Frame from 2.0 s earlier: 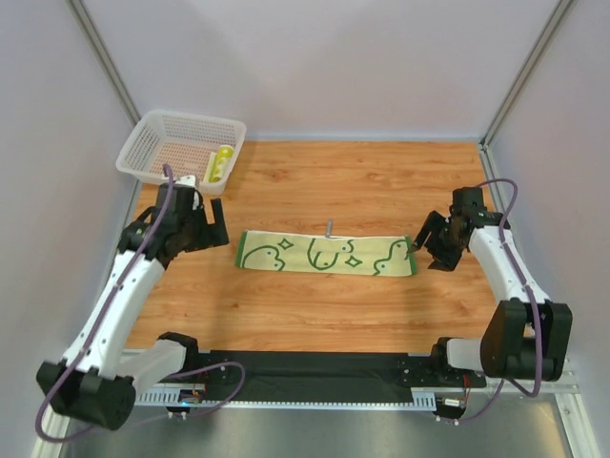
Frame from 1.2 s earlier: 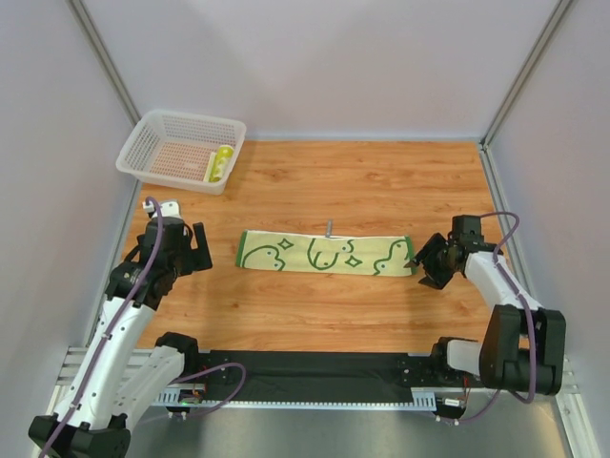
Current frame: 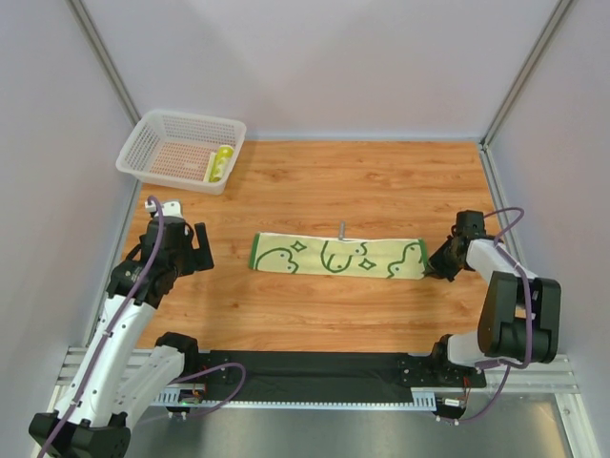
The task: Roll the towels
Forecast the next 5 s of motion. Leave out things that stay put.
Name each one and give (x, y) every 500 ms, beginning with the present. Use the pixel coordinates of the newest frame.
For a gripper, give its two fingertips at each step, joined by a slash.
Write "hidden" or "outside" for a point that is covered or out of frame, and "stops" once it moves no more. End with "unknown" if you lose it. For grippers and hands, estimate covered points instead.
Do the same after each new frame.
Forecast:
yellow-green patterned towel: (339, 256) (349, 258) (337, 256) (327, 255) (318, 255) (313, 256) (309, 257) stops
robot's left gripper: (173, 262)/(206, 255) (174, 266)/(207, 257) (169, 267)/(203, 258) (169, 267)/(203, 257) (169, 267)/(203, 257) (169, 267)/(203, 257) (169, 268)/(203, 257) (168, 267)/(203, 257) (207, 249)/(235, 245) (262, 234)/(283, 234) (273, 244)/(287, 245)
robot's right gripper: (426, 273)/(426, 273) (438, 254)/(438, 254) (393, 233)/(393, 233) (344, 232)/(344, 232) (312, 237)/(312, 237) (297, 243)/(297, 243) (282, 254)/(284, 254) (253, 263)/(276, 261) (319, 235)/(328, 237) (346, 261)/(358, 263) (347, 268)/(359, 270)

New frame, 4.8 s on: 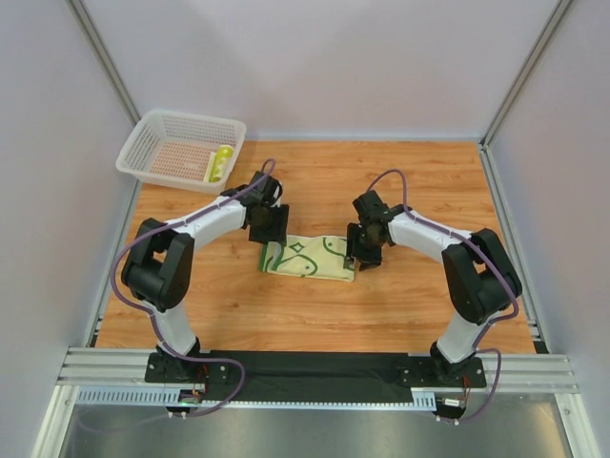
robot's left gripper: (269, 243)/(286, 243) (281, 248)/(284, 248) (277, 243)/(280, 244) (274, 234)/(287, 235) (278, 253)/(288, 254) (277, 241)/(287, 243) (316, 249)/(325, 256) (340, 274)/(353, 285) (338, 284)/(347, 292) (339, 287)/(339, 287) (334, 290)/(334, 290)
robot's right gripper: (346, 266)/(360, 268) (347, 269)/(359, 271) (347, 269)/(359, 271) (339, 243)/(340, 243) (340, 249)/(340, 249) (340, 252)/(344, 255) (375, 219)/(393, 228) (399, 245)/(420, 255) (400, 247)/(419, 257) (385, 252)/(404, 261) (349, 263)/(364, 276)

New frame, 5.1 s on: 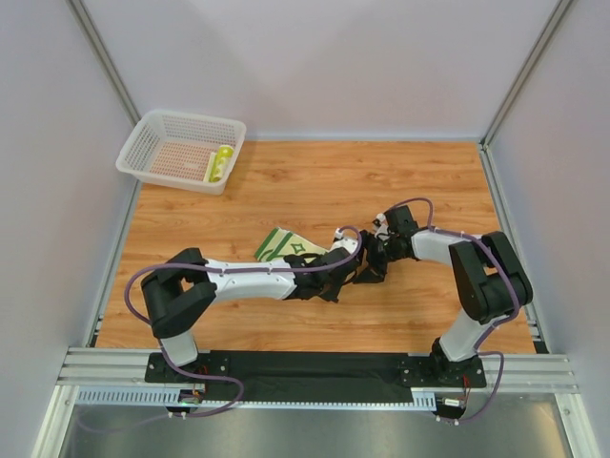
yellow-green patterned towel: (300, 261) (302, 264) (308, 267) (311, 274) (307, 276) (301, 275) (298, 273) (295, 272) stops
robot's left gripper: (334, 289)/(334, 289) (335, 286)/(335, 286) (337, 290)/(337, 290) (331, 301)/(331, 301) (323, 302)/(323, 302) (317, 304)/(317, 304) (313, 307)/(313, 307) (315, 304)/(315, 304) (315, 303)/(315, 303) (310, 307)/(310, 307) (316, 302)/(316, 302)
robot's right gripper: (340, 270)/(353, 280) (345, 267)/(345, 267) (361, 245)/(373, 249) (373, 238)/(384, 242) (355, 266)/(361, 267) (329, 282)/(332, 283) (320, 284)/(326, 285) (326, 280)/(328, 281) (326, 293)/(327, 293) (321, 288)/(322, 289) (330, 290)/(342, 293)

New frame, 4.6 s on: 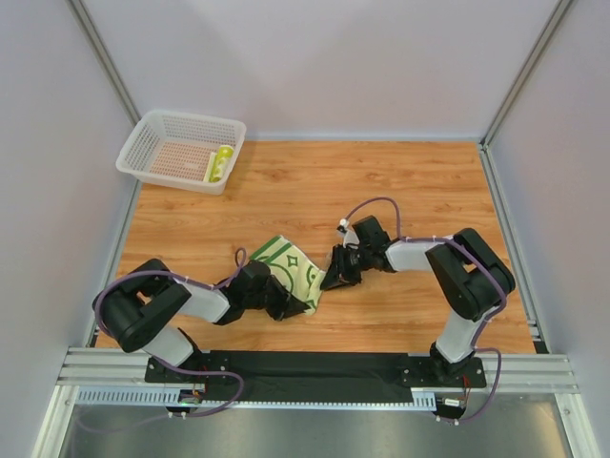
yellow-green patterned towel: (288, 273) (292, 270) (295, 270) (302, 272) (309, 273) (311, 273) (311, 273) (311, 273) (314, 270) (318, 268) (325, 276)
robot's left gripper: (308, 308)/(308, 308) (316, 301)/(316, 301) (314, 305)/(314, 305) (310, 304)/(312, 301) (320, 298)/(323, 299) (338, 308)/(343, 310) (332, 309)/(337, 313) (329, 306)/(341, 314) (328, 302)/(338, 307) (337, 296)/(337, 296) (337, 312)/(337, 312)
robot's right gripper: (322, 287)/(325, 288) (327, 289)/(338, 292) (322, 284)/(326, 285) (334, 287)/(335, 287) (344, 290)/(346, 290) (346, 291)/(348, 292) (346, 291)/(348, 292) (346, 291)/(348, 292) (348, 288)/(349, 288) (351, 279)/(362, 282) (362, 274)/(379, 278)

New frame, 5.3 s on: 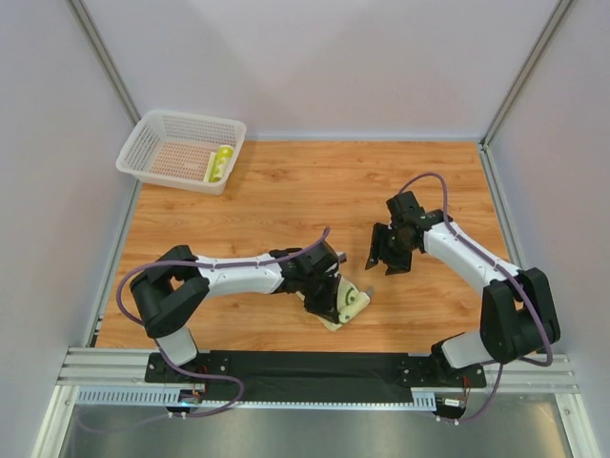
yellow-green patterned towel: (332, 295) (329, 287) (328, 287) (327, 285) (326, 285) (328, 286) (328, 286) (328, 284) (324, 279) (322, 277) (324, 282)
robot's left gripper: (337, 321)/(337, 321) (336, 310)/(336, 310) (333, 309)/(333, 309) (333, 307)/(333, 307) (328, 308)/(330, 306) (326, 295)/(331, 297) (337, 316)/(341, 321) (330, 309)/(339, 317) (328, 306)/(337, 315) (329, 307)/(329, 307) (334, 309)/(334, 309)
robot's right gripper: (368, 268)/(386, 272) (360, 287)/(378, 292) (349, 291)/(365, 298) (346, 293)/(360, 300) (347, 297)/(350, 298) (351, 297)/(354, 298) (351, 298)/(354, 299) (350, 297)/(353, 298) (349, 295)/(352, 295) (347, 289)/(353, 291) (364, 272)/(376, 276)

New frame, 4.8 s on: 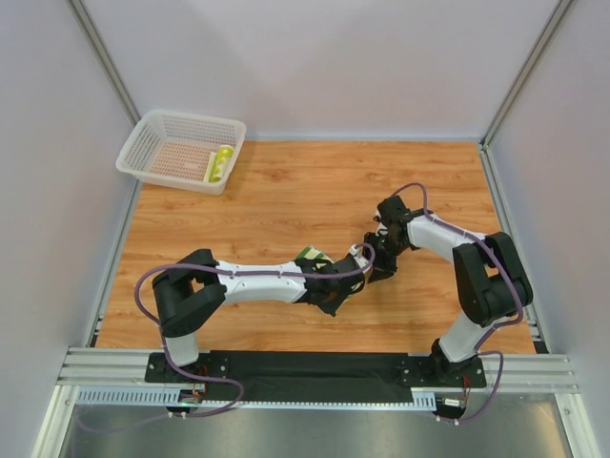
yellow-green patterned towel: (325, 278) (322, 291) (318, 295) (316, 294) (315, 294) (313, 294) (313, 294) hidden (314, 292) stops
robot's left gripper: (331, 307)/(331, 307) (332, 316)/(332, 316) (324, 313)/(324, 313) (320, 310)/(320, 310) (320, 309)/(320, 309) (314, 308)/(317, 305) (298, 288)/(302, 288) (317, 302)/(321, 304) (316, 304)/(328, 311) (313, 311)/(329, 322) (314, 315)/(317, 316)
robot's right gripper: (358, 277)/(368, 281) (373, 263)/(388, 268) (360, 275)/(376, 282) (333, 283)/(348, 288) (322, 288)/(335, 291) (325, 288)/(329, 289) stops

